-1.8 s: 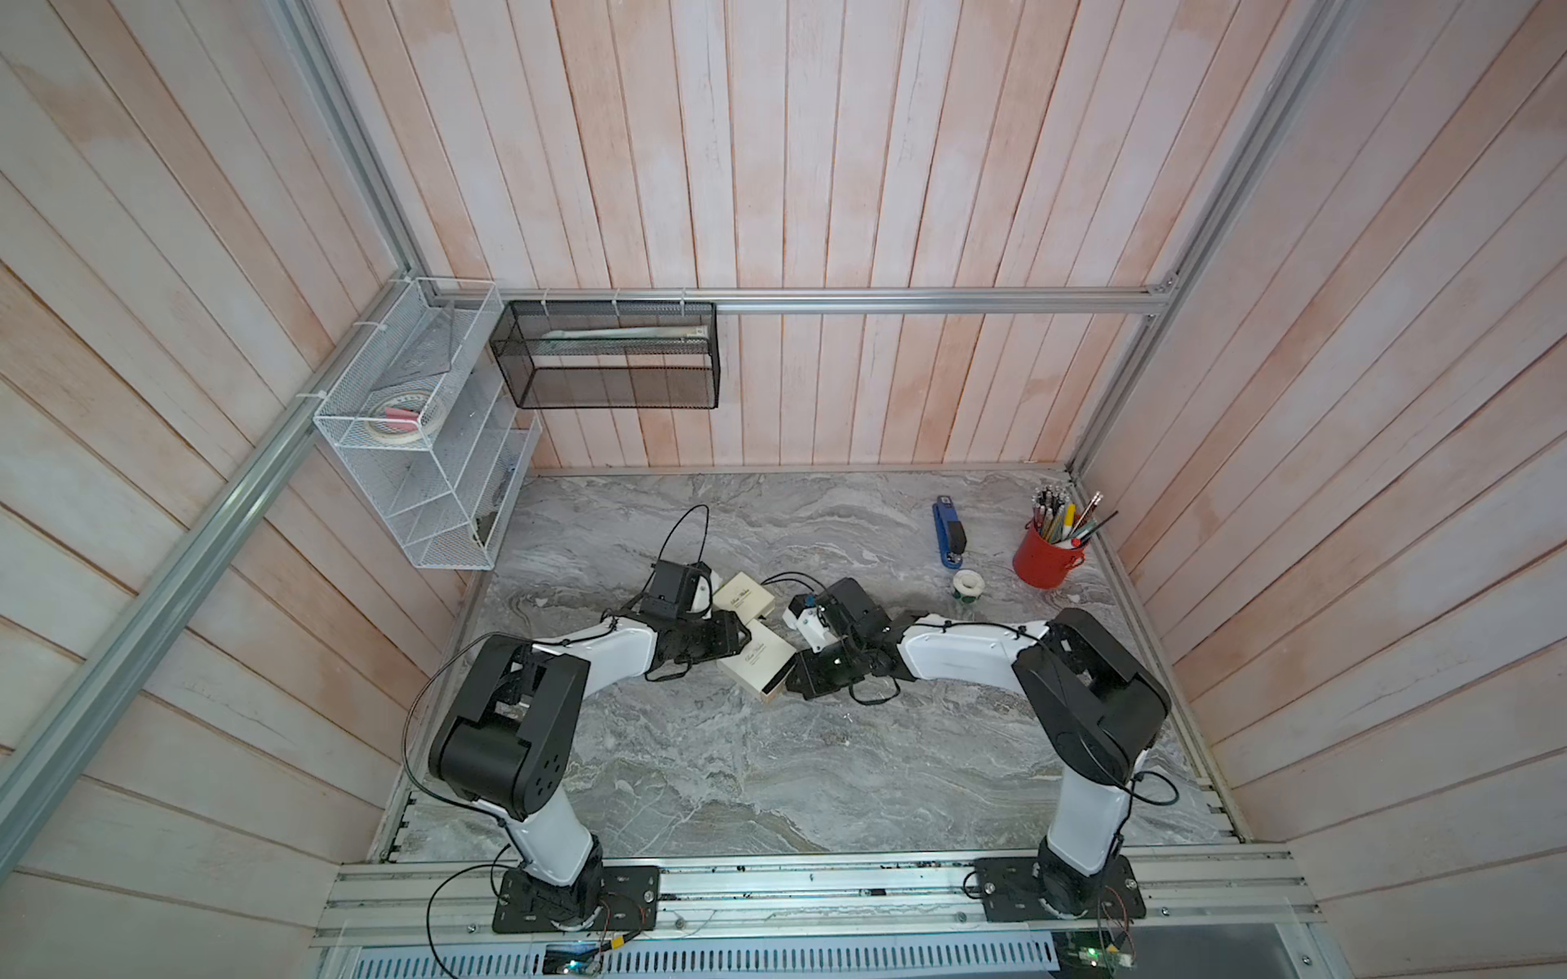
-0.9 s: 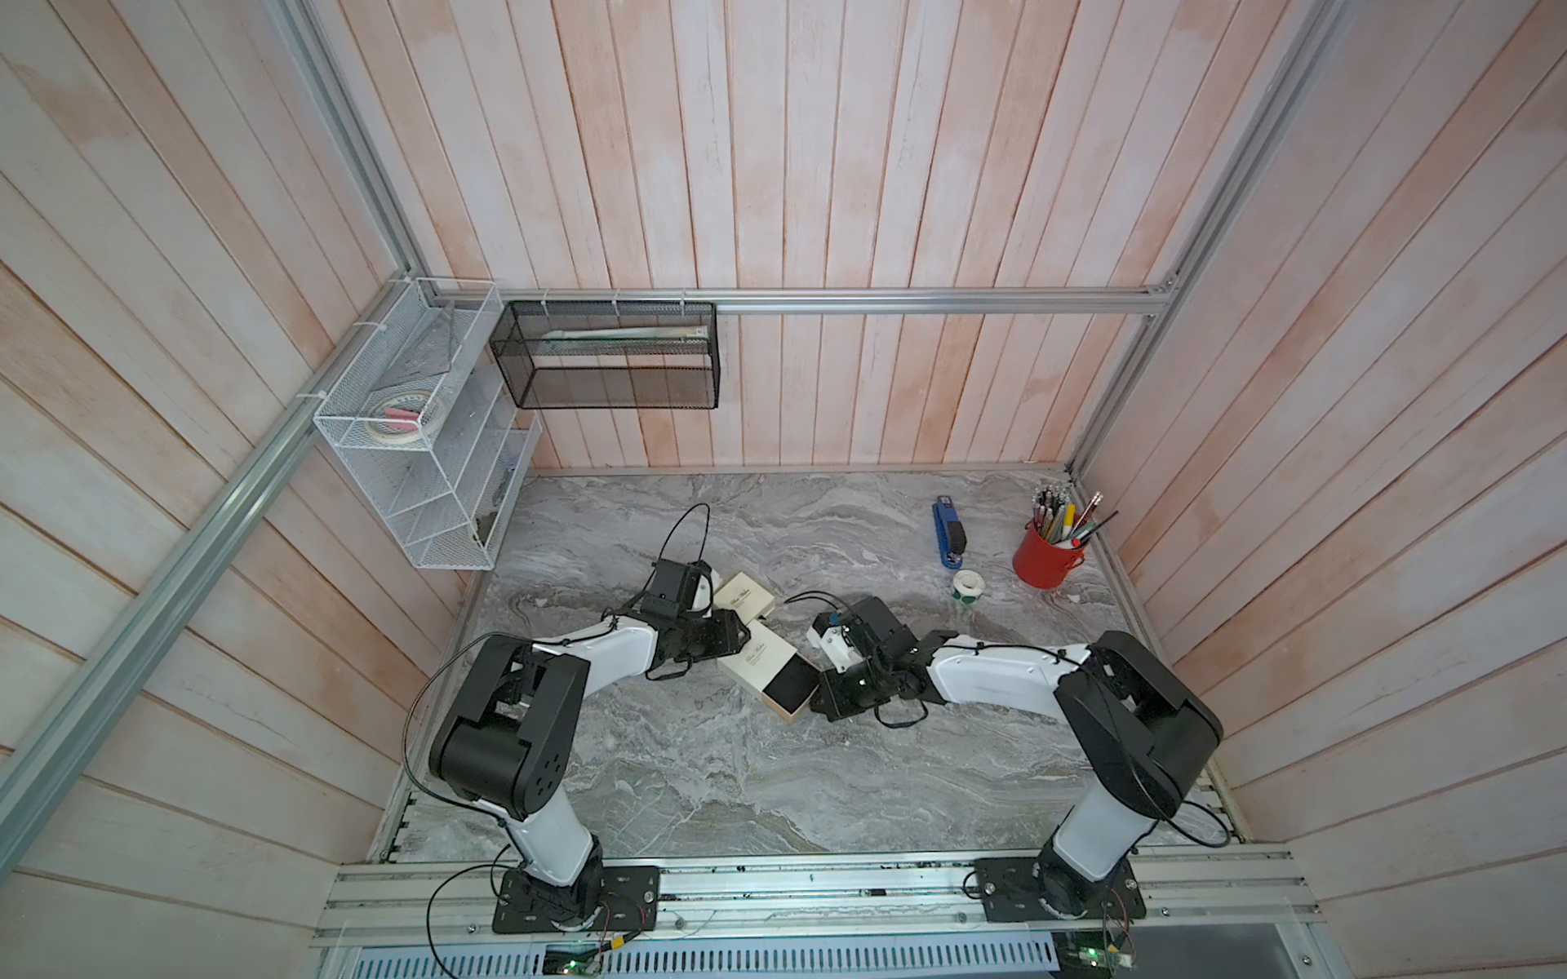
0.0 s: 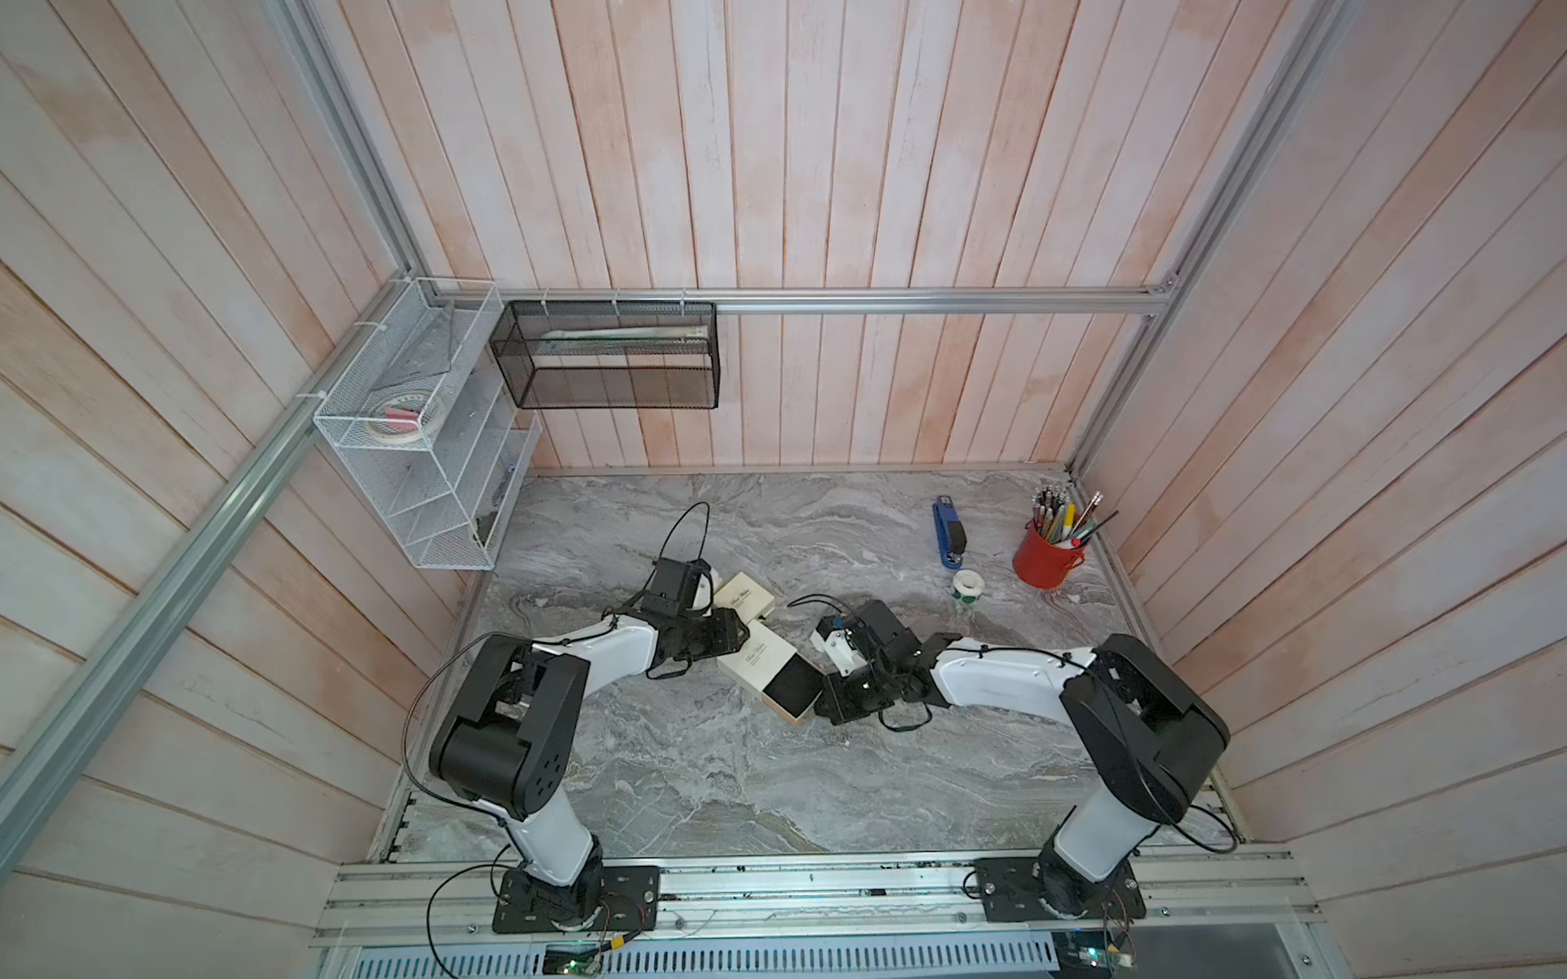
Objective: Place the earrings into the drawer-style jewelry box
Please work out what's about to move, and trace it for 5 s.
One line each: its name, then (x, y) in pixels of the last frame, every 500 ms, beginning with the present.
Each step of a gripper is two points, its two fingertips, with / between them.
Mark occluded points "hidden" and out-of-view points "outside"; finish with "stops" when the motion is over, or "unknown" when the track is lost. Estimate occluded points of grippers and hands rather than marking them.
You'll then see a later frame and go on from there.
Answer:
robot's left gripper: (722, 640)/(747, 635) (716, 639)/(747, 633) (708, 610)/(750, 605) (744, 671)/(784, 669) stops
robot's right gripper: (817, 710)/(817, 710) (818, 714)/(821, 713) (824, 691)/(837, 687) (849, 709)/(861, 705) (840, 707)/(853, 703) (836, 715)/(850, 711) stops

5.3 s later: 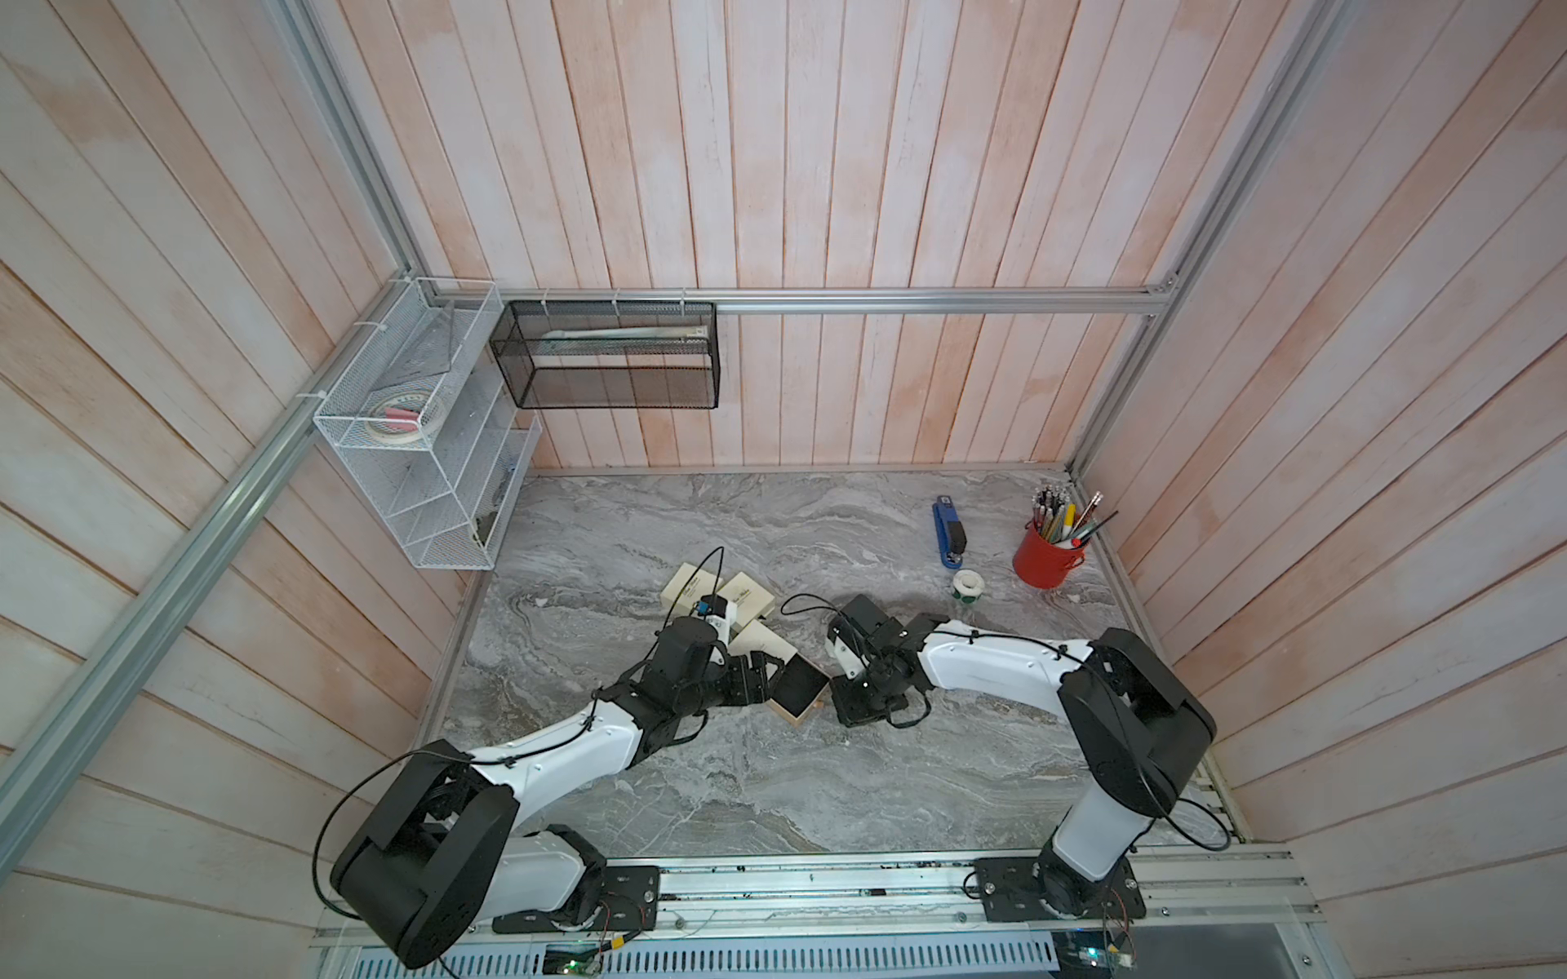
robot's right gripper: (840, 719)/(846, 717) (836, 714)/(844, 712) (837, 715)/(846, 713) (833, 719)/(839, 717) (834, 718)/(840, 717) (834, 720)/(838, 719) (836, 719)/(836, 719) (833, 697)/(833, 697) (811, 675)/(811, 675) (801, 673)/(801, 673) (798, 671)/(798, 671)

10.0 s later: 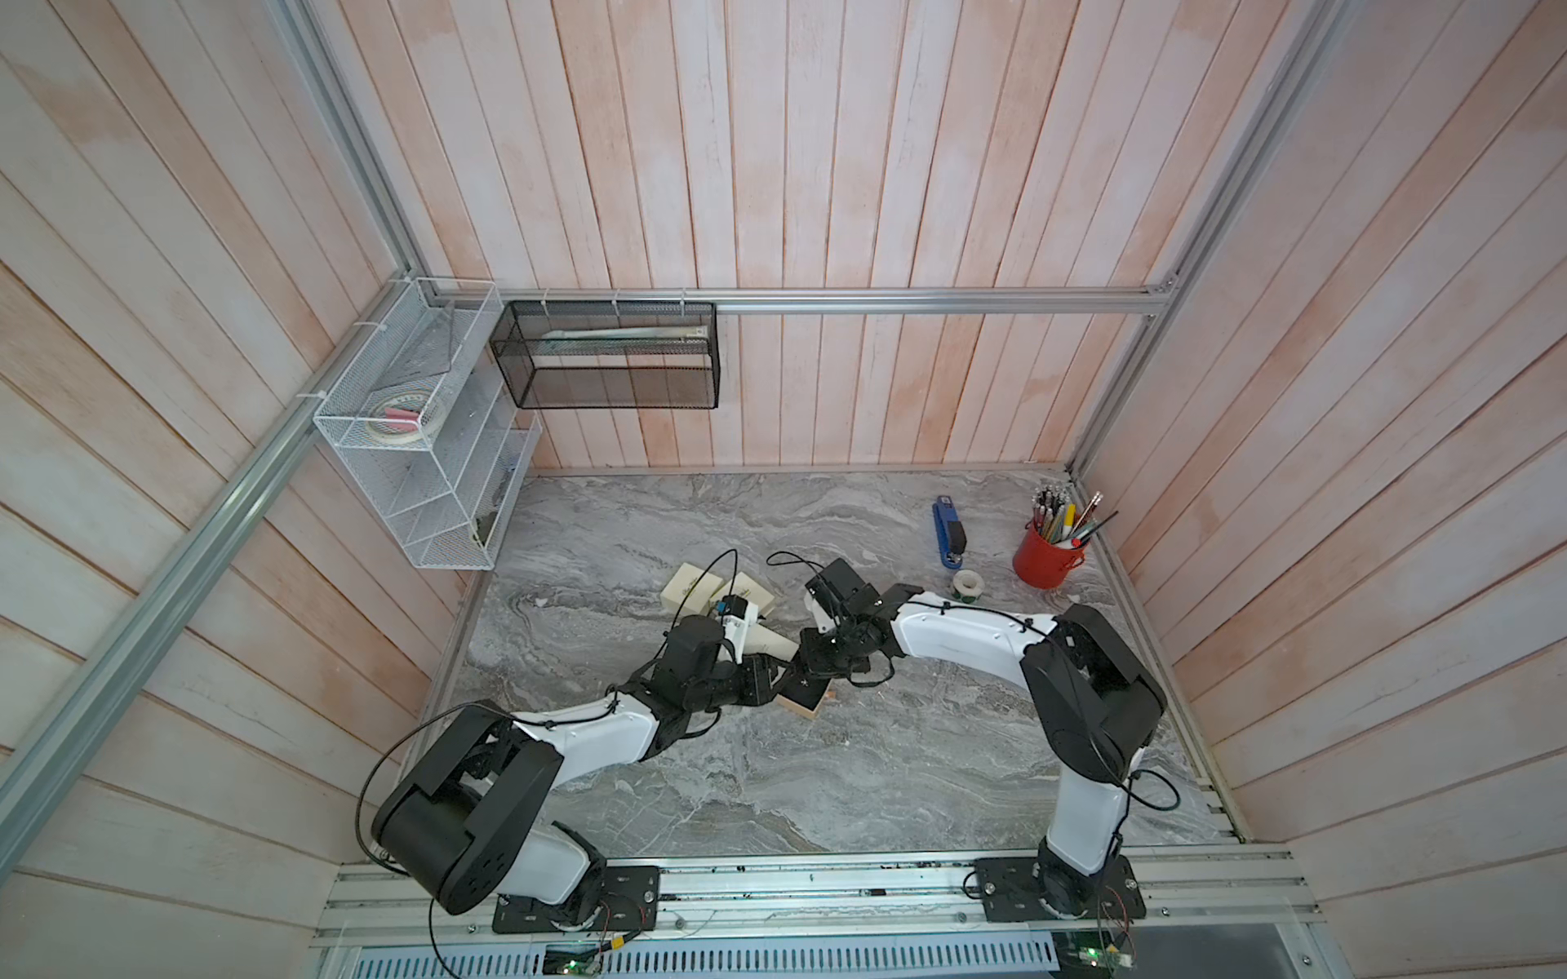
robot's left gripper: (778, 669)/(794, 670) (778, 668)/(794, 668) (773, 669)/(789, 669) (773, 673)/(789, 673) (772, 674)/(788, 674) (782, 660)/(802, 662) (810, 695)/(831, 698) stops
robot's right gripper: (803, 670)/(809, 670) (804, 665)/(810, 665) (800, 670)/(808, 668) (802, 680)/(805, 680) (802, 679)/(802, 679) (846, 686)/(846, 686) (857, 725)/(857, 725) stops

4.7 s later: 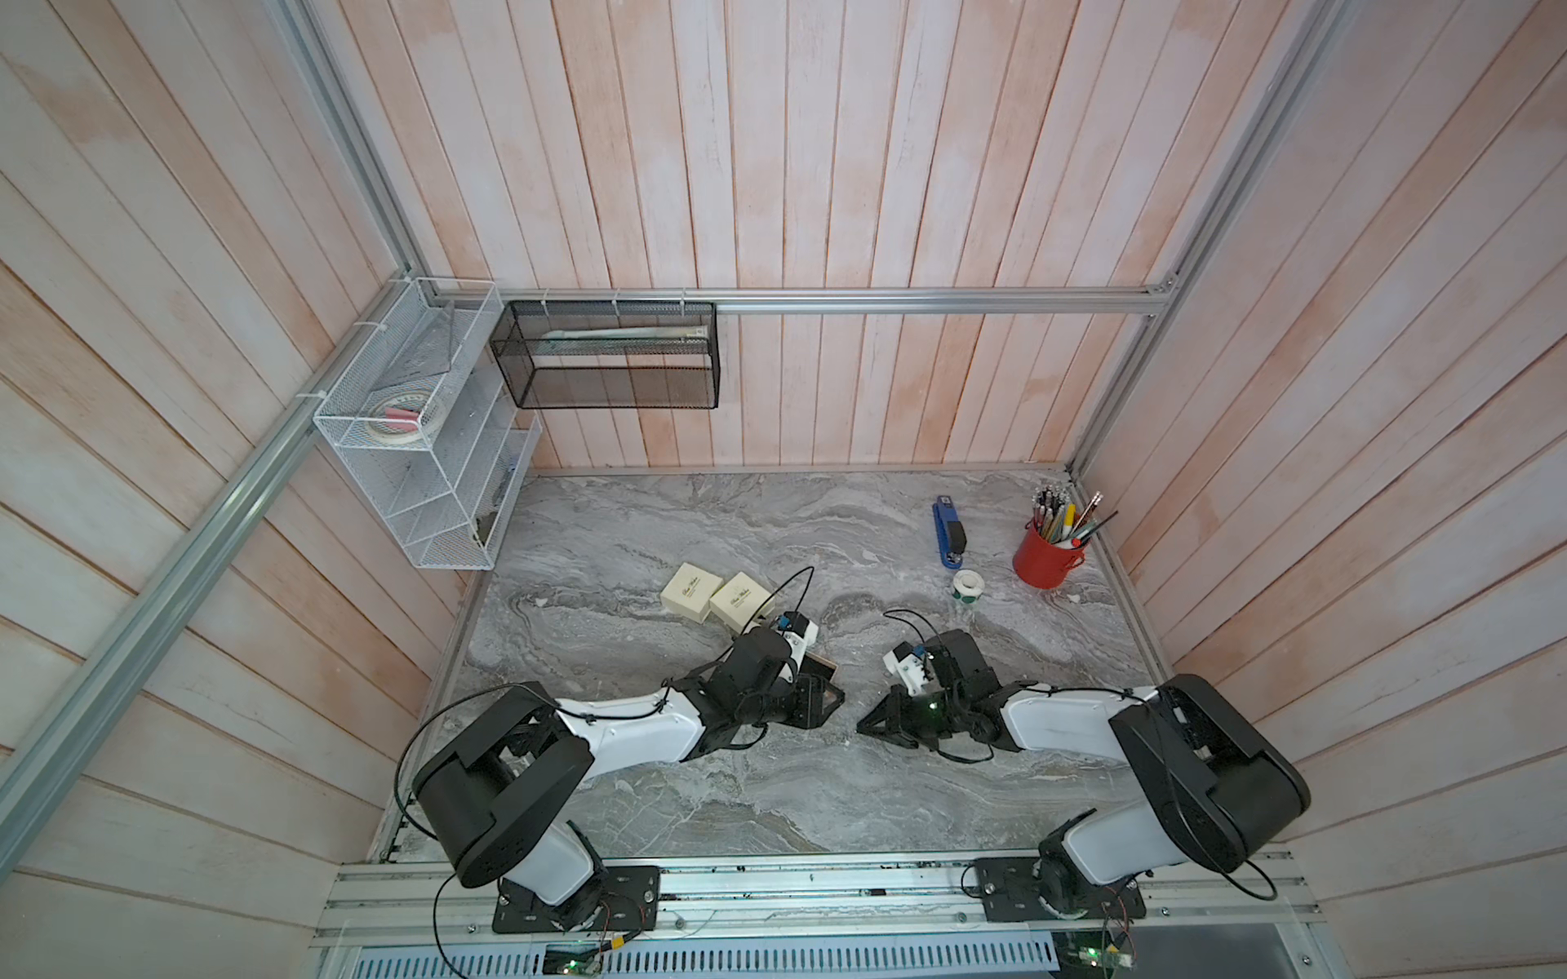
robot's left gripper: (822, 695)/(843, 699) (822, 695)/(843, 699) (809, 703)/(832, 706) (810, 711)/(835, 713) (811, 713)/(835, 715) (810, 713)/(835, 715) (797, 696)/(822, 697) (774, 654)/(798, 654) (775, 660)/(799, 661) stops
robot's right gripper: (860, 728)/(863, 730) (869, 723)/(871, 724) (864, 704)/(872, 705) (856, 724)/(866, 723) (856, 729)/(861, 728) (857, 729)/(857, 729) (853, 705)/(853, 705) (825, 682)/(825, 682) (808, 669)/(808, 669) stops

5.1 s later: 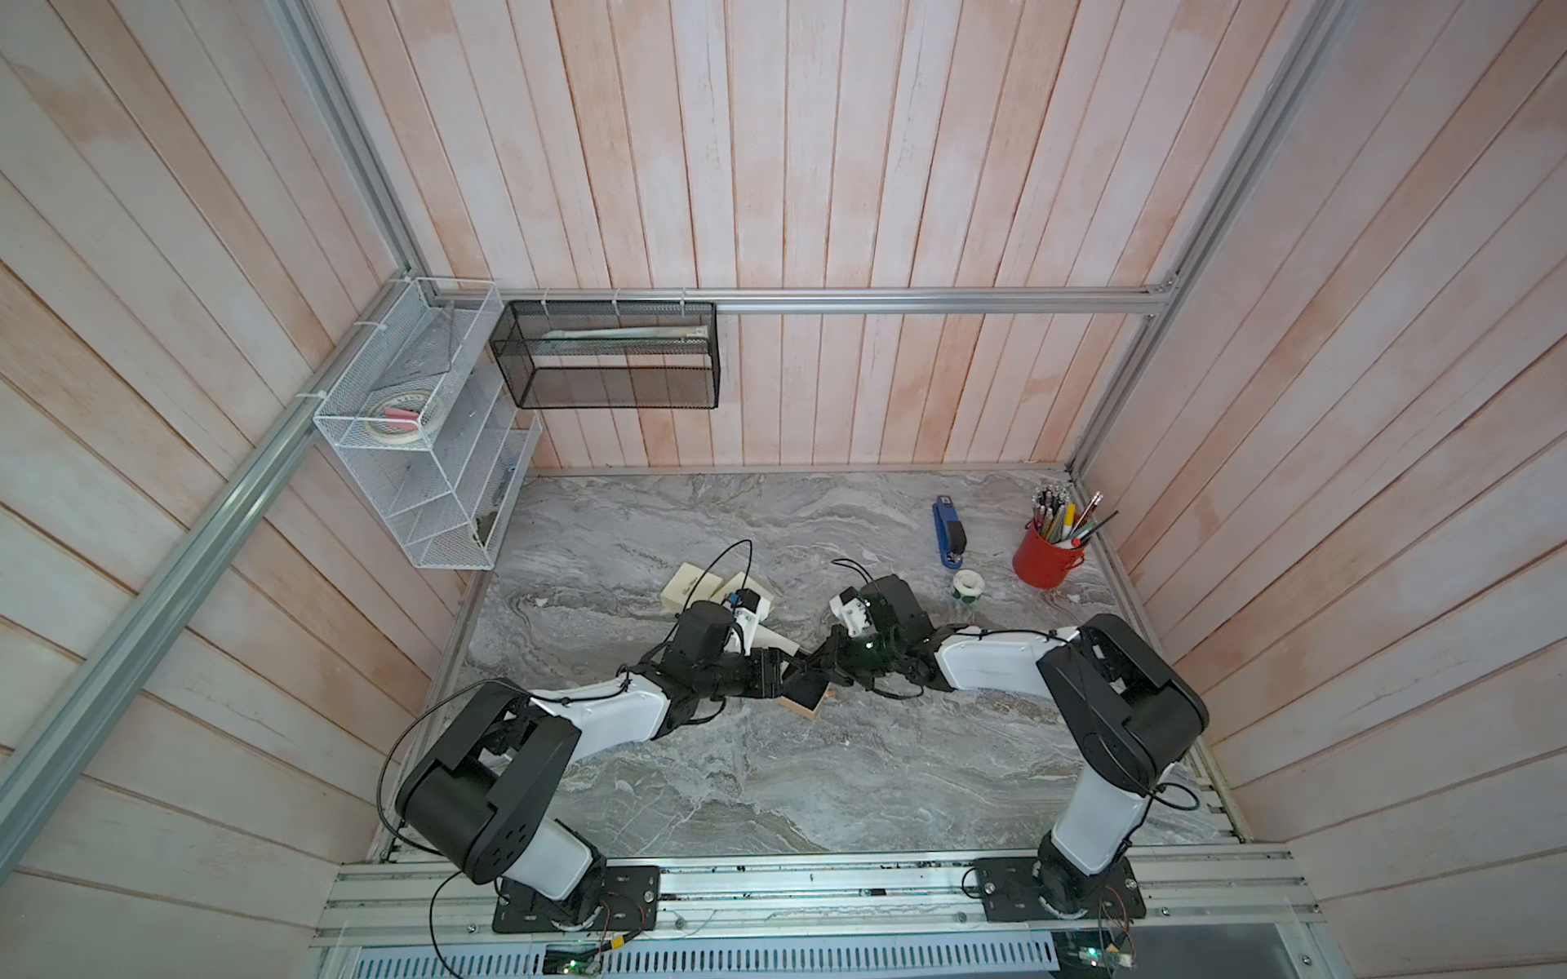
robot's left gripper: (782, 668)/(805, 669) (782, 670)/(805, 671) (782, 670)/(805, 671) (782, 670)/(805, 671) (785, 667)/(808, 669) (786, 676)/(809, 677) (785, 662)/(809, 664) (804, 655)/(828, 659) (827, 678)/(852, 683) stops
robot's right gripper: (802, 668)/(802, 668) (804, 671)/(804, 671) (808, 674)/(808, 674) (810, 664)/(815, 667) (802, 660)/(802, 660) (809, 671)/(809, 671) (812, 657)/(812, 657) (889, 656)/(898, 656) (886, 678)/(896, 676) (868, 686)/(877, 684) (868, 690)/(876, 687)

